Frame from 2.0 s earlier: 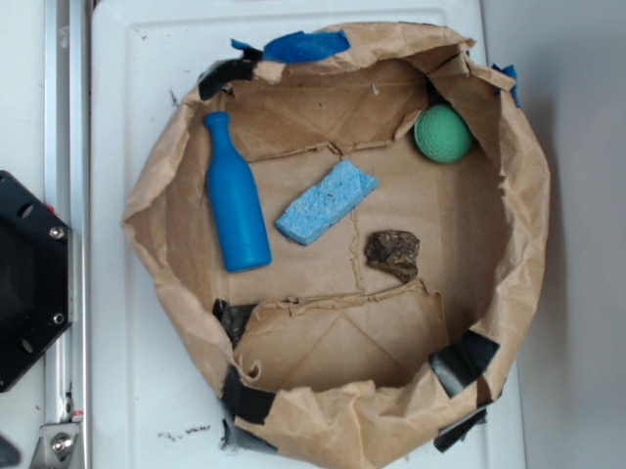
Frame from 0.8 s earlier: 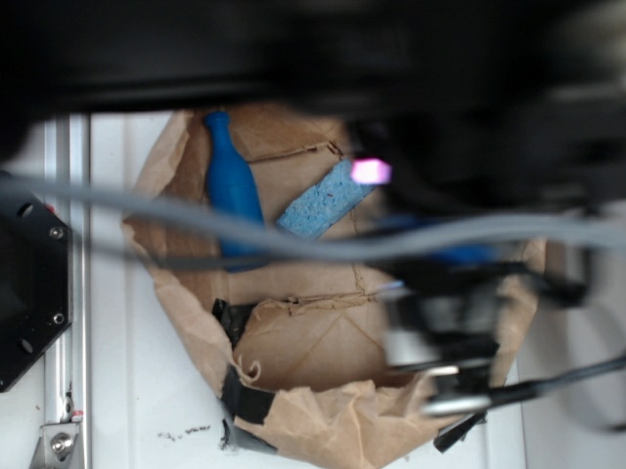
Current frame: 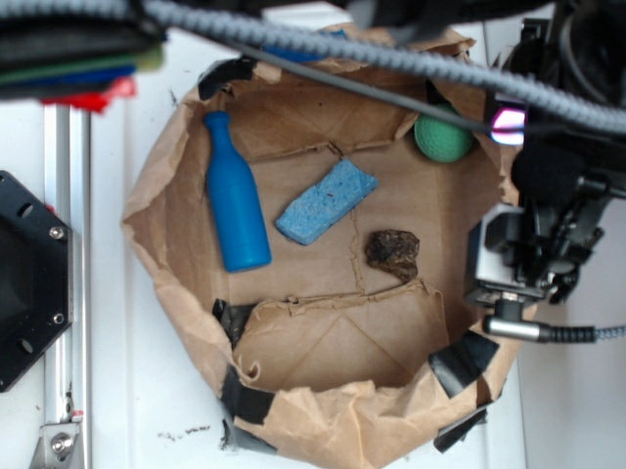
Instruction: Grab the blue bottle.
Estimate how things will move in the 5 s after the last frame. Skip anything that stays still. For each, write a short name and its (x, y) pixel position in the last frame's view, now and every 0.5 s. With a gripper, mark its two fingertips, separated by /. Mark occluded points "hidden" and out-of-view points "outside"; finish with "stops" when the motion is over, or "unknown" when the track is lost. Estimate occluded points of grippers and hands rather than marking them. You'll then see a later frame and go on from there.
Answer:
black robot gripper: (582, 171)/(587, 78) (521, 175)/(548, 94) (411, 161)/(360, 107) (364, 174)/(321, 114) (353, 180)/(311, 119) (346, 183)/(303, 124) (308, 199)/(268, 143) (293, 216)/(258, 157) (288, 224)/(257, 165) (284, 235)/(257, 176) (282, 237)/(256, 179)

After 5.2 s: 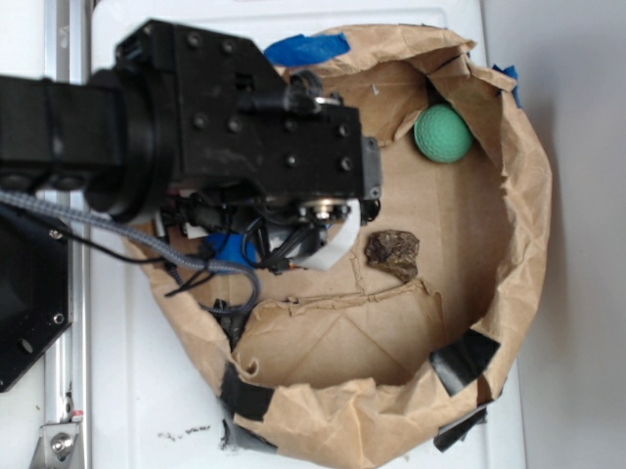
blue plastic bottle: (236, 195) (236, 197) (239, 202) (239, 203) (243, 206) (250, 209) (252, 211) stops
light blue sponge: hidden hidden (325, 207) hidden hidden hidden hidden hidden hidden hidden (339, 213)
black robot gripper: (282, 237)/(255, 179) (283, 239)/(259, 180) (272, 244)/(250, 188) (274, 243)/(254, 190) (282, 242)/(265, 196) (297, 240)/(284, 206) (306, 240)/(291, 206) (315, 242)/(293, 198) (325, 244)/(295, 191) (317, 243)/(277, 187) (285, 228)/(235, 191)

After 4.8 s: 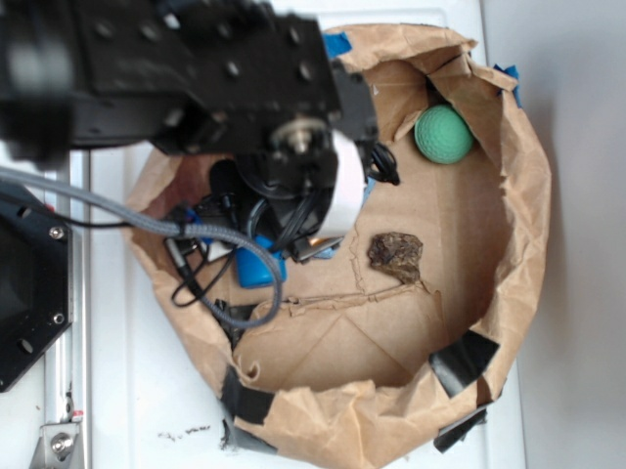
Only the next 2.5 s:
blue plastic bottle: (253, 213) (253, 213) (255, 218) (257, 224) (299, 219) (346, 206)
black robot gripper: (290, 234)/(245, 184) (277, 218)/(222, 202) (278, 218)/(224, 217) (281, 223)/(233, 231) (320, 209)/(281, 234) (360, 183)/(340, 231)

